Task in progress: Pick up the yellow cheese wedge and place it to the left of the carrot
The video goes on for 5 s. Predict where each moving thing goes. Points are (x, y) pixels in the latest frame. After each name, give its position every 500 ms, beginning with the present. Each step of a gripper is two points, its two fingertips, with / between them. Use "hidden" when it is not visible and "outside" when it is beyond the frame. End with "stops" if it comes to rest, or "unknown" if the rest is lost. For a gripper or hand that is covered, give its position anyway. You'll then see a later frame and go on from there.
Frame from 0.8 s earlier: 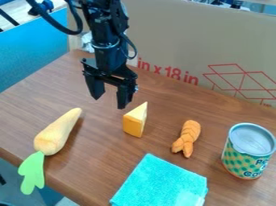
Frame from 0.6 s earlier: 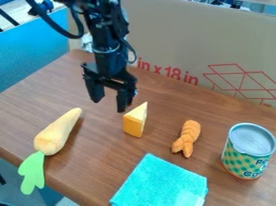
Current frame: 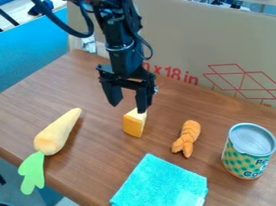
yellow cheese wedge: (135, 120) (135, 120) (135, 120) (134, 120) (133, 110) (120, 88) (73, 85) (53, 99) (34, 113) (26, 118) (26, 118)
black robot gripper: (115, 106)/(141, 113) (124, 108)/(150, 115) (126, 113)/(151, 120) (130, 119)/(148, 124) (134, 114)/(145, 118) (122, 93)/(133, 97) (75, 90)/(85, 94) (55, 103)/(66, 107) (36, 117)/(46, 121) (26, 113)/(41, 118) (23, 98)/(47, 104)

